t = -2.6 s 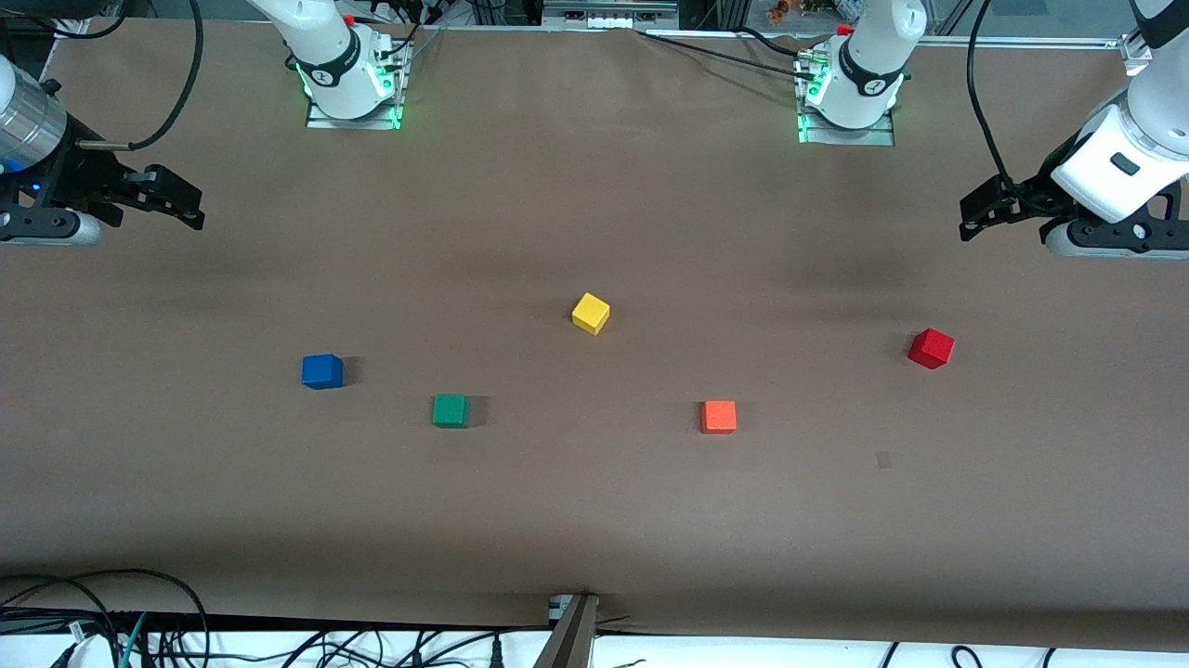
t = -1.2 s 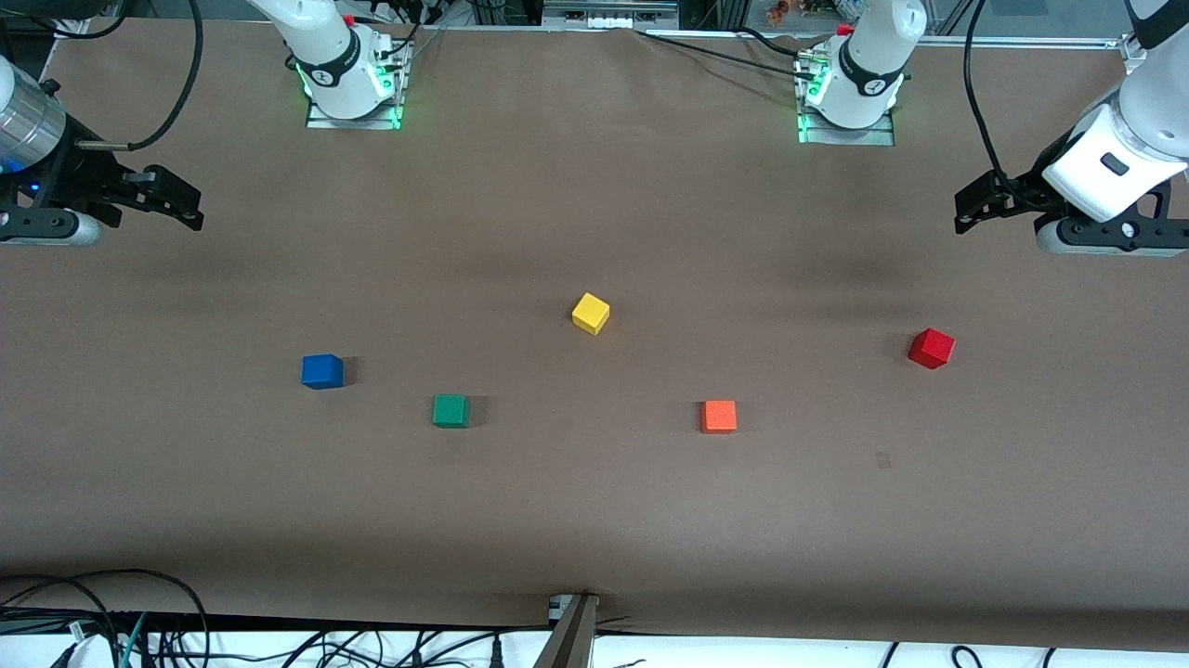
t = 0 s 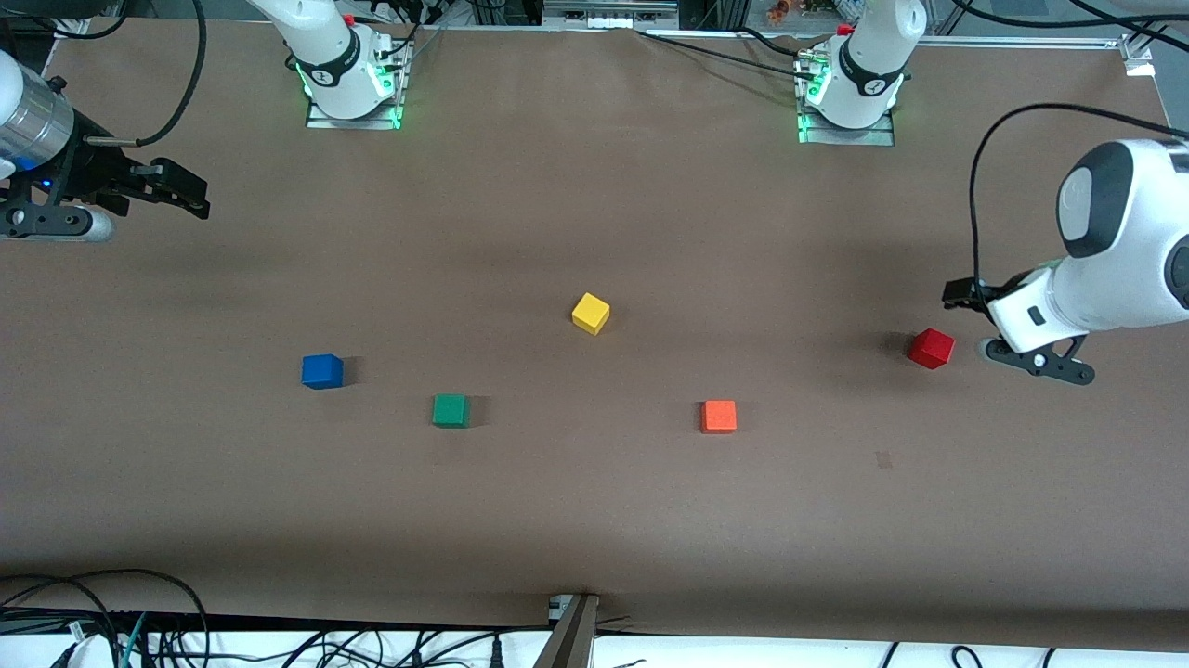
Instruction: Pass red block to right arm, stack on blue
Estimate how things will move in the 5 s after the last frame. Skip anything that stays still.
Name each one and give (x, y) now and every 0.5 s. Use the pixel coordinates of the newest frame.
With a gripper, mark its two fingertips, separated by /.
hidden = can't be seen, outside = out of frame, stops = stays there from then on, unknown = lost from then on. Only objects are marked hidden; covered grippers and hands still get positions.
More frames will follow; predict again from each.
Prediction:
red block: (933, 347) (933, 347) (933, 347) (933, 347) (933, 347) (925, 347) (873, 344) (820, 341) (731, 318) (645, 295) (589, 299)
robot's left gripper: (948, 302)/(1007, 319) (929, 328)/(981, 348) (904, 334)/(952, 353) (901, 334)/(948, 353) (902, 339)/(940, 354) (914, 346)/(941, 359) (927, 353)/(956, 371) (838, 338)/(859, 365) (717, 296)/(729, 330) (631, 276)/(637, 314) (574, 282)/(575, 321)
robot's right gripper: (129, 210)/(203, 212) (130, 210)/(203, 212) (129, 210)/(203, 213) (123, 215)/(197, 218) (120, 221)/(195, 224) (125, 242)/(198, 245) (166, 274)/(234, 273) (166, 267)/(234, 261) (242, 248)/(292, 234) (322, 269)/(335, 259) (374, 296)/(357, 297)

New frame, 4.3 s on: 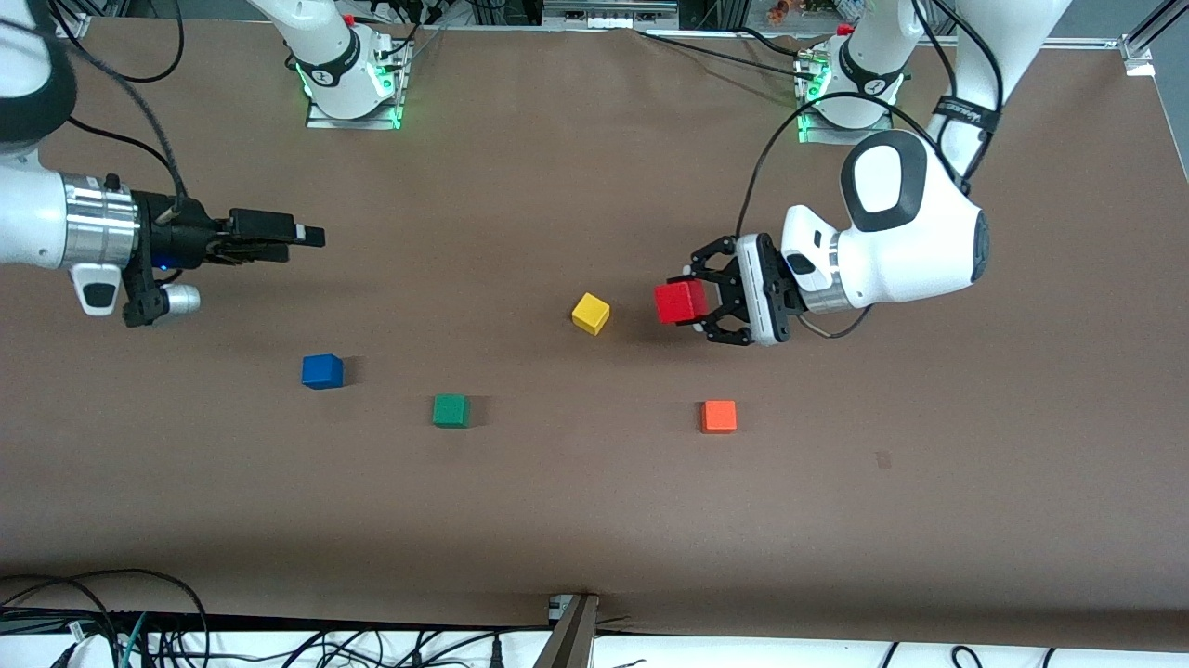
red block: (680, 302) (613, 291) (568, 301) (539, 286) (540, 288) (541, 290) (541, 291) (541, 291) (541, 291) (534, 295) (505, 304)
robot's left gripper: (671, 284)/(679, 320) (603, 272)/(607, 311) (566, 289)/(566, 328) (534, 271)/(532, 310) (535, 273)/(534, 313) (536, 274)/(534, 313) (536, 274)/(534, 314) (536, 274)/(534, 314) (536, 275)/(534, 314) (540, 267)/(538, 323) (547, 263)/(545, 331)
robot's right gripper: (289, 254)/(322, 239) (348, 283)/(346, 277) (400, 301)/(379, 299) (468, 316)/(451, 311) (489, 316)/(476, 308) (519, 311)/(511, 303) (530, 311)/(524, 304) (539, 310)/(535, 304) (545, 309)/(542, 304) (544, 310)/(541, 304) (515, 323)/(512, 318)

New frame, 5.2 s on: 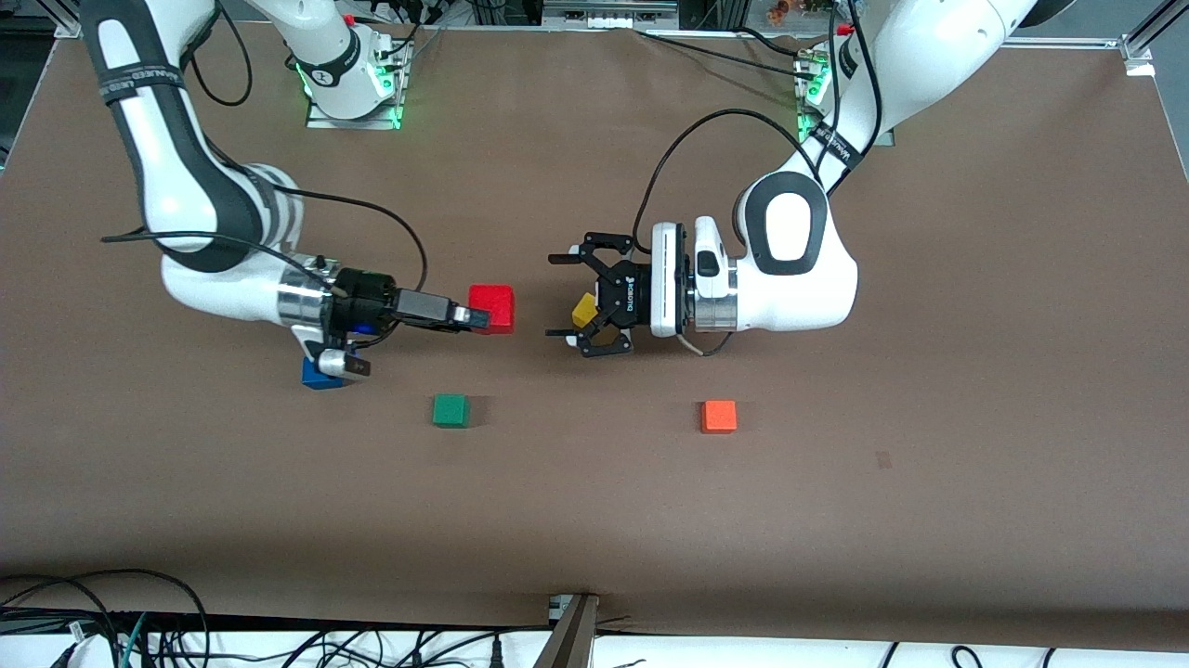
red block: (490, 308) (421, 319) (353, 315) (304, 318) (290, 335) (296, 347) (302, 359) (305, 366) stops
robot's left gripper: (550, 262)/(547, 330) (588, 254)/(580, 323) (646, 205)/(631, 274) (714, 163)/(716, 235) (812, 203)/(849, 255) (895, 247)/(954, 279) (960, 251)/(1033, 260) (963, 249)/(1036, 255) (968, 243)/(1044, 248) (980, 236)/(1058, 240) (987, 239)/(1064, 240)
robot's right gripper: (493, 327)/(491, 321) (418, 338)/(424, 329) (342, 330)/(362, 324) (276, 331)/(305, 328) (272, 348)/(302, 346) (290, 365)/(320, 363) (287, 371)/(317, 368) stops

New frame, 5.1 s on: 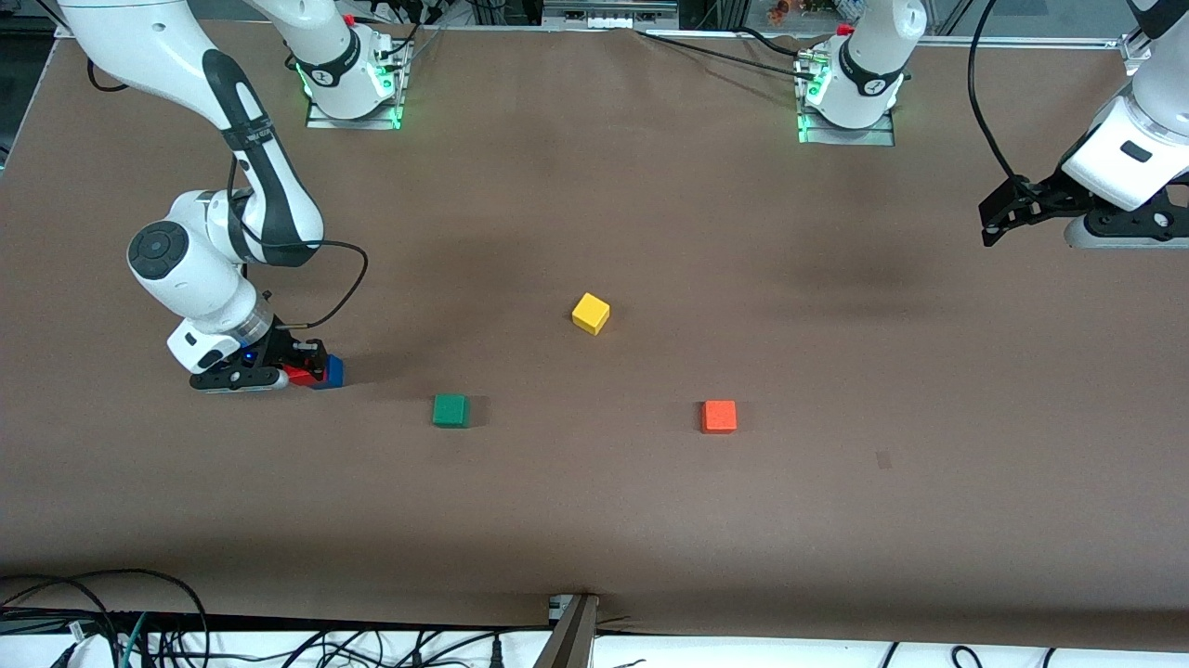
robot's left gripper: (987, 239)/(1064, 240) (1003, 258)/(1079, 254) (1000, 242)/(1078, 238) (990, 241)/(1068, 238) stops
robot's right gripper: (287, 379)/(317, 377) (286, 379)/(317, 378) (286, 379)/(317, 378) (279, 378)/(328, 376) (277, 379)/(328, 377) (276, 380)/(327, 378) (265, 383)/(318, 379) (220, 383)/(281, 380) (162, 305)/(228, 307) (122, 234)/(194, 237) (108, 234)/(183, 237)

